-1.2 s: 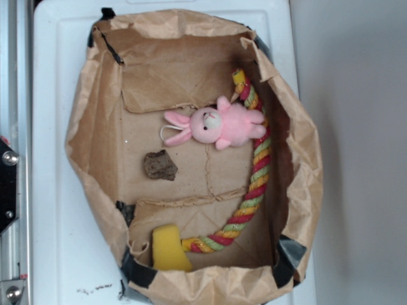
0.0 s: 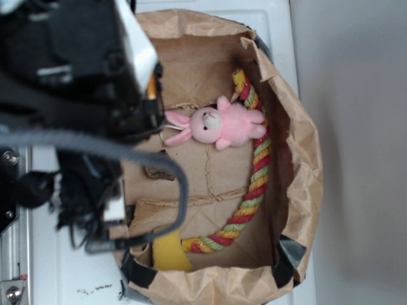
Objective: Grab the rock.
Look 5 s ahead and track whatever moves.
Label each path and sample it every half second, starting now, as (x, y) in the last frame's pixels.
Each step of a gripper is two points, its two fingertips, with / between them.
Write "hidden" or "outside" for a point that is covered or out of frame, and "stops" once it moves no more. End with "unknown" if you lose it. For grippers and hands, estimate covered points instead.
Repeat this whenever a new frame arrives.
black robot gripper: (118, 203)/(114, 118) (130, 199)/(125, 115) (143, 195)/(136, 112) (166, 194)/(151, 114) (192, 192)/(171, 118) (199, 186)/(183, 115) (197, 181)/(189, 111) (164, 188)/(155, 114) (151, 186)/(141, 110) (158, 183)/(149, 110) (164, 183)/(157, 119)

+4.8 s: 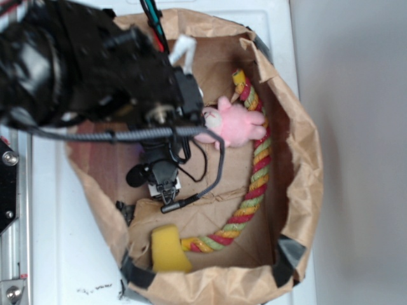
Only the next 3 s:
black robot gripper: (165, 183)/(158, 113) (162, 182)/(157, 128) (158, 181)/(156, 143) (157, 178)/(156, 149) (155, 178)/(153, 149) (163, 178)/(161, 145) (172, 178)/(170, 141)

